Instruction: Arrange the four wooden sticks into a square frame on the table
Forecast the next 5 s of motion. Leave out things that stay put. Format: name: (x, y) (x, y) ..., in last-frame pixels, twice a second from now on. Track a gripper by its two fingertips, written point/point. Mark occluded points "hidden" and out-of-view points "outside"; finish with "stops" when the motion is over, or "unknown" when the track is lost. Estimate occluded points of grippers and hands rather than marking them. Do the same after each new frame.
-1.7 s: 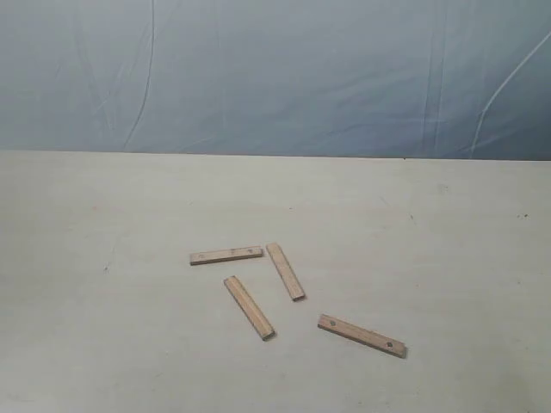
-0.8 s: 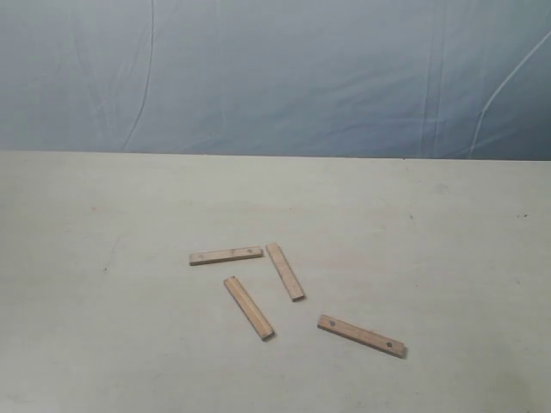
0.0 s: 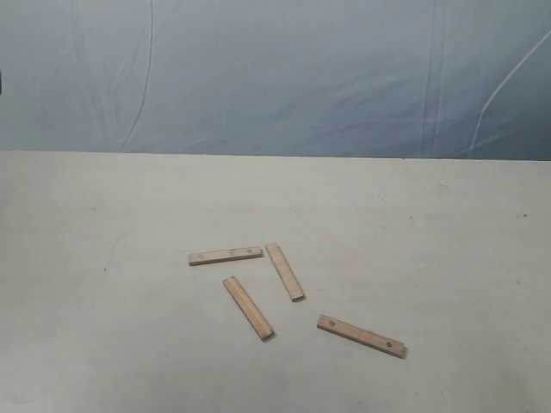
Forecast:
wooden stick with two dots: (226, 256) (226, 256) (226, 256) (226, 256) (226, 256) (226, 256) (224, 253) (218, 255) (213, 262) stops
plain wooden stick: (249, 307) (249, 307) (249, 307) (247, 308) (231, 303) (194, 271) (198, 273) (193, 276) (187, 283) stops
robot's left gripper: outside (117, 202)/(139, 204) (226, 301)/(270, 284) (223, 306)/(263, 291) (230, 302)/(246, 298) (190, 254)/(207, 252) (195, 264)/(211, 260) (193, 258)/(209, 256) (164, 271)/(205, 269) (184, 207)/(184, 207) (123, 127)/(123, 127)

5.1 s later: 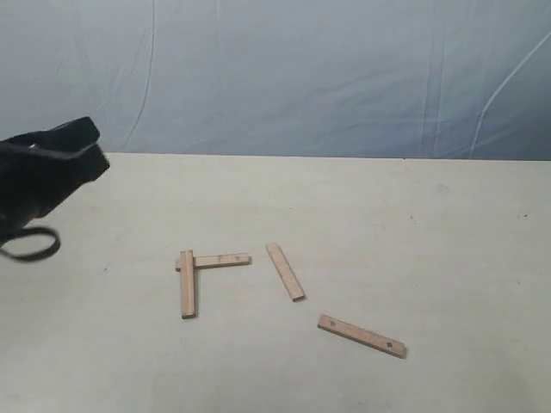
plain wooden stick: (285, 272) (285, 272) (285, 272) (285, 272) (285, 272) (285, 272) (285, 272) (285, 272) (285, 272) (281, 266) (259, 264)
robot's left gripper: (99, 126)/(99, 126) (23, 193)/(24, 193) (20, 232)/(20, 232) outside outside outside outside outside outside stops
robot's right gripper: outside outside outside outside outside (443, 64)/(443, 64) (346, 135)/(346, 135) (322, 224)/(347, 215) (272, 268)/(305, 257) (278, 275)/(291, 270) (235, 266)/(251, 263)

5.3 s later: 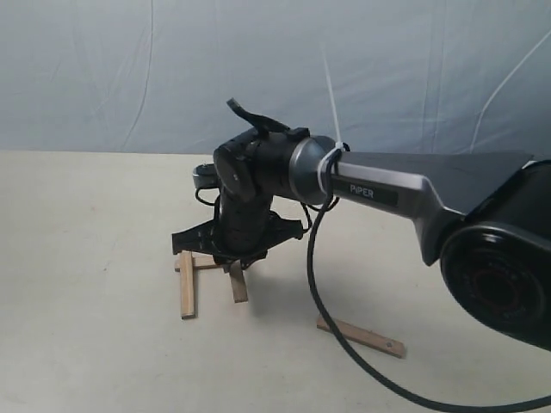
wooden stick with two dots: (213, 262) (222, 259) (339, 240) (383, 273) (352, 273) (306, 261) (295, 258) stops
plain wooden stick: (187, 284) (195, 276) (307, 256) (348, 287) (321, 289) (280, 278) (270, 275) stops
plain wooden stick: (236, 272) (250, 273) (365, 271) (406, 312) (375, 304) (332, 281) (322, 277) stops
wooden stick with two dots: (362, 336) (362, 336) (362, 336) (362, 336) (341, 323) (305, 301) (297, 298) stops
robot's right gripper: (225, 270)/(242, 267) (239, 270)/(255, 267) (376, 257)/(394, 261) (398, 300)/(417, 306) (387, 312)/(405, 317) (322, 272)/(339, 271) (310, 278)/(326, 278) (316, 246)/(326, 246) (488, 273)/(488, 273) outside outside

